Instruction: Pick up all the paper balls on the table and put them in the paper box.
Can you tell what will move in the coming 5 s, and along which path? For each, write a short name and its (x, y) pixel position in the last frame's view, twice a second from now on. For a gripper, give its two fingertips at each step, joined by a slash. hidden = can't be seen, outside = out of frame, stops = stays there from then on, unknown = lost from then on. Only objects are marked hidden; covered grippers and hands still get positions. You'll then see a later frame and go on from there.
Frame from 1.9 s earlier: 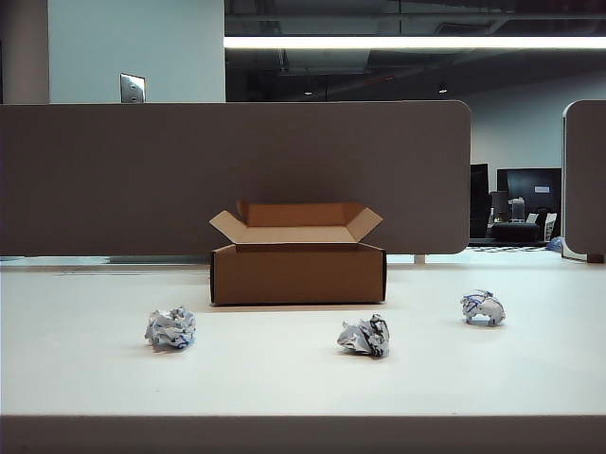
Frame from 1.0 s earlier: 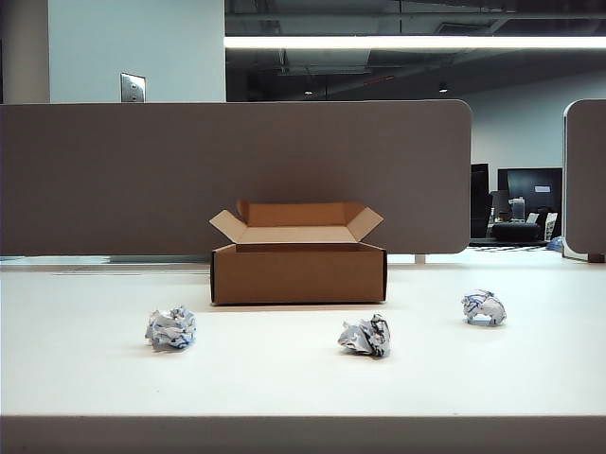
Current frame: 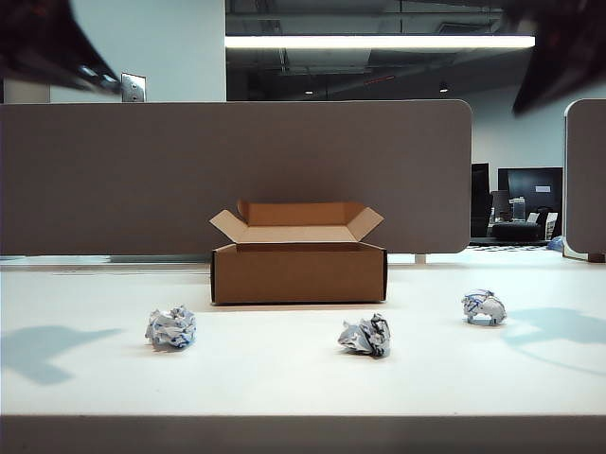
crumpled paper ball with blue ink: (170, 328) (170, 328) (170, 328) (170, 327) (169, 326) (166, 325) (168, 325) (246, 157) (261, 166) (257, 166) hidden
crumpled paper ball with blue ink: (484, 307) (484, 307) (484, 307) (484, 307) (484, 307) (487, 306) (494, 306) (397, 162) (347, 197) hidden hidden
robot's left gripper: (115, 93)/(119, 92) (143, 245)/(175, 240) (151, 286)/(187, 280) (159, 331)/(196, 335) (155, 332)/(193, 338) (158, 336)/(184, 339) (167, 335)/(176, 336) (247, 159)/(254, 157) (258, 170)/(275, 169) (238, 172)/(268, 170) (232, 173)/(261, 170)
robot's right gripper: (518, 111)/(518, 111) (468, 231)/(531, 232) (458, 265)/(522, 271) (455, 287)/(520, 293) (443, 299)/(508, 309) (452, 312)/(488, 316) (471, 316)/(478, 317) (377, 164)/(383, 166) (321, 171)/(341, 182) (322, 171)/(345, 183) (337, 192)/(366, 204)

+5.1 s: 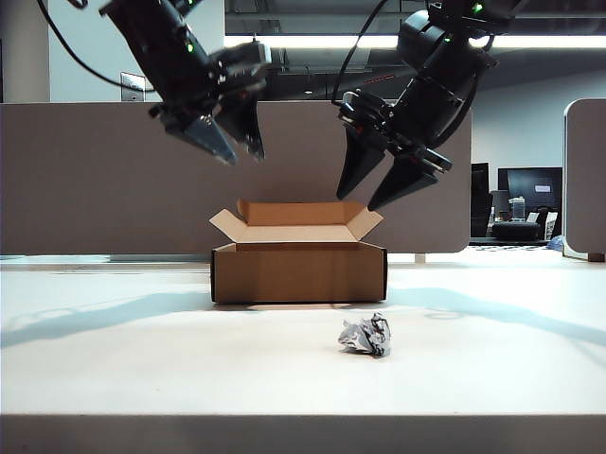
crumpled paper ball with black ink: (365, 336) (365, 336) (365, 336) (365, 336) (362, 335) (349, 329) (286, 227) hidden hidden hidden hidden
robot's left gripper: (234, 162)/(262, 158) (186, 94)/(215, 91) (106, 76)/(135, 73) outside outside outside outside outside outside outside outside
robot's right gripper: (338, 197)/(367, 209) (355, 204)/(395, 229) (332, 194)/(378, 201) (341, 299)/(396, 292) (333, 330)/(394, 325) (343, 345)/(364, 344) (263, 174)/(279, 177) (290, 195)/(326, 201) (287, 165)/(317, 171) (332, 0)/(336, 2) outside

